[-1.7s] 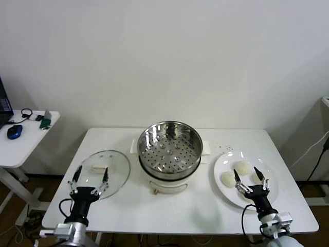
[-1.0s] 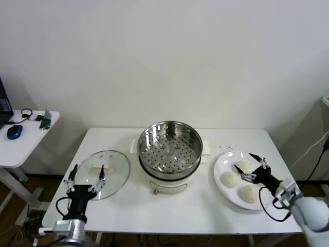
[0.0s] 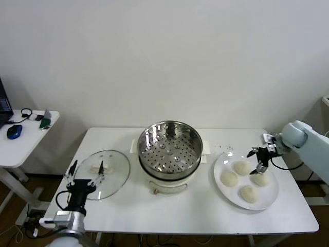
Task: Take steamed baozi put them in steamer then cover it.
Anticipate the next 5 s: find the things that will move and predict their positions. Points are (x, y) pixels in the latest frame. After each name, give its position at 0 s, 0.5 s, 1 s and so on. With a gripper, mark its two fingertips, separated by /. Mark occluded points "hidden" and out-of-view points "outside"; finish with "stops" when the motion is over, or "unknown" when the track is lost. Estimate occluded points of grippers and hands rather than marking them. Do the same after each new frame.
white baozi: (242, 168) (241, 168) (241, 168) (241, 164) (232, 143) (206, 123) (183, 124) (170, 136) (170, 140) stops
robot's left gripper: (76, 162)/(101, 163) (74, 163)/(98, 163) (73, 163)/(98, 163) (73, 164)/(98, 164) (74, 165)/(99, 165) (74, 167)/(99, 167) (73, 168)/(98, 168) (72, 170)/(97, 171) (72, 172)/(97, 172) (74, 173)/(99, 174) (77, 172)/(102, 173)
robot's right gripper: (246, 158)/(249, 175) (242, 160)/(246, 175) (241, 163)/(245, 177) (241, 159)/(245, 172) (226, 132)/(234, 145) (191, 114)/(205, 123) (166, 127)/(182, 130) (163, 139)/(180, 141) (164, 140)/(182, 141) (175, 126)/(192, 132) (220, 129)/(231, 146)

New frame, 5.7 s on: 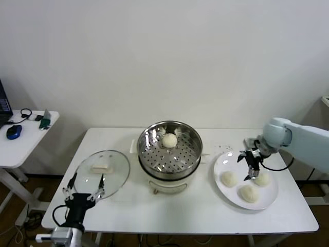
white baozi: (229, 179) (229, 179) (228, 179) (229, 167) (231, 148) (198, 136) (170, 129) (164, 139) (157, 149) (155, 153) (155, 153)
robot's left gripper: (76, 175)/(102, 176) (77, 177)/(102, 178) (77, 177)/(102, 178) (76, 178)/(101, 179) (80, 175)/(105, 177) (83, 175)/(109, 178) (87, 175)/(112, 178) (88, 175)/(113, 179) (87, 175)/(112, 179) stops
robot's right gripper: (239, 167)/(245, 186) (233, 171)/(238, 189) (228, 173)/(231, 188) (230, 170)/(233, 184) (228, 138)/(230, 151) (195, 116)/(197, 129) (166, 129)/(168, 142) (157, 143)/(160, 156) (155, 145)/(159, 161) (173, 134)/(178, 151) (218, 143)/(225, 161)

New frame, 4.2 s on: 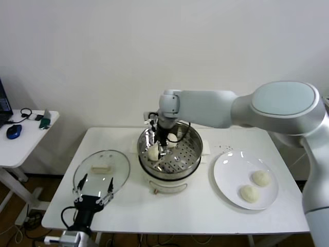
white baozi: (249, 193) (249, 193) (249, 193) (249, 193) (250, 193) (248, 193) (246, 189) (232, 175) (208, 156) (185, 136) (171, 156)
robot's left gripper: (87, 176)/(111, 179) (86, 176)/(111, 179) (82, 176)/(107, 178) (79, 180)/(104, 182) (79, 181)/(104, 183) (80, 183)/(106, 186) (81, 184)/(106, 187) (81, 184)/(106, 187) (81, 183)/(107, 186) (78, 185)/(104, 188) (78, 187)/(103, 190)
robot's right gripper: (158, 142)/(162, 158) (191, 132)/(196, 149) (231, 154)/(239, 173) (247, 176)/(254, 196) (251, 185)/(258, 205) (246, 185)/(253, 204) (245, 185)/(251, 200) (237, 160)/(246, 174) (210, 128)/(225, 139) (175, 139)/(193, 141) (164, 160)/(182, 159)

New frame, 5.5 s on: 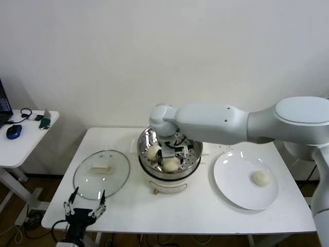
white baozi: (261, 178) (261, 178) (261, 178) (261, 178) (261, 178) (261, 178) (261, 178) (259, 172) (245, 152) (215, 130) (190, 133)
robot's left gripper: (78, 189)/(103, 191) (77, 189)/(102, 191) (79, 185)/(105, 188) (79, 182)/(104, 184) (79, 183)/(104, 185) (80, 184)/(105, 185) (80, 183)/(105, 185) (79, 183)/(104, 185) (85, 182)/(109, 184) (90, 183)/(114, 187) (92, 178)/(116, 183)
robot's right gripper: (163, 167)/(183, 165) (166, 154)/(187, 155) (201, 130)/(214, 146) (244, 150)/(251, 168) (264, 169)/(270, 187) (265, 171)/(270, 189) (260, 172)/(265, 188) (260, 171)/(264, 184) (247, 146)/(249, 159) (212, 121)/(214, 134) (187, 130)/(189, 144)

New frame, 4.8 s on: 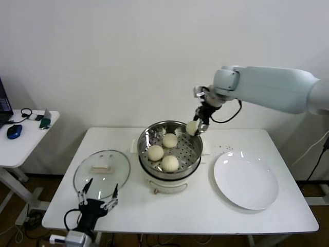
white baozi: (193, 128) (185, 141) (181, 150) stops
robot's left gripper: (92, 180)/(116, 185) (90, 177)/(114, 182) (90, 176)/(113, 181) (89, 176)/(113, 181) (87, 176)/(110, 180) (84, 174)/(108, 179) (83, 172)/(106, 178) (80, 167)/(99, 178) (90, 167)/(97, 181) (98, 164)/(100, 177) (101, 159)/(101, 171)
robot's right gripper: (194, 125)/(195, 138) (184, 140)/(186, 153) (183, 144)/(186, 158) (183, 142)/(186, 158) (186, 130)/(187, 147) (200, 115)/(194, 131) (219, 116)/(206, 128) (244, 131)/(227, 137) (269, 158)/(250, 160) (276, 172)/(256, 173) (277, 176)/(257, 176)

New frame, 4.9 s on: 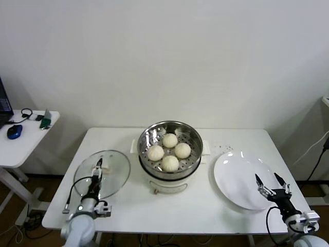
glass lid with white handle: (102, 174) (102, 174) (101, 174) (100, 174) (96, 167) (92, 160) (97, 152) (132, 143) (160, 143) (171, 146) (171, 147)
robot's left gripper: (101, 160)/(101, 173) (100, 154)/(100, 166) (101, 153)/(102, 164) (101, 158)/(101, 161) (93, 155)/(94, 156) (80, 147)/(81, 148) (93, 133)/(93, 134) (129, 124)/(130, 126) (160, 122)/(161, 124) (171, 126)/(171, 127) (171, 128)/(171, 129)
robot's right gripper: (277, 175)/(257, 175) (276, 178)/(256, 178) (271, 181)/(252, 181) (268, 183)/(249, 183) (270, 179)/(251, 179) (271, 175)/(252, 176) (265, 169)/(246, 171) (263, 165)/(244, 167) stops

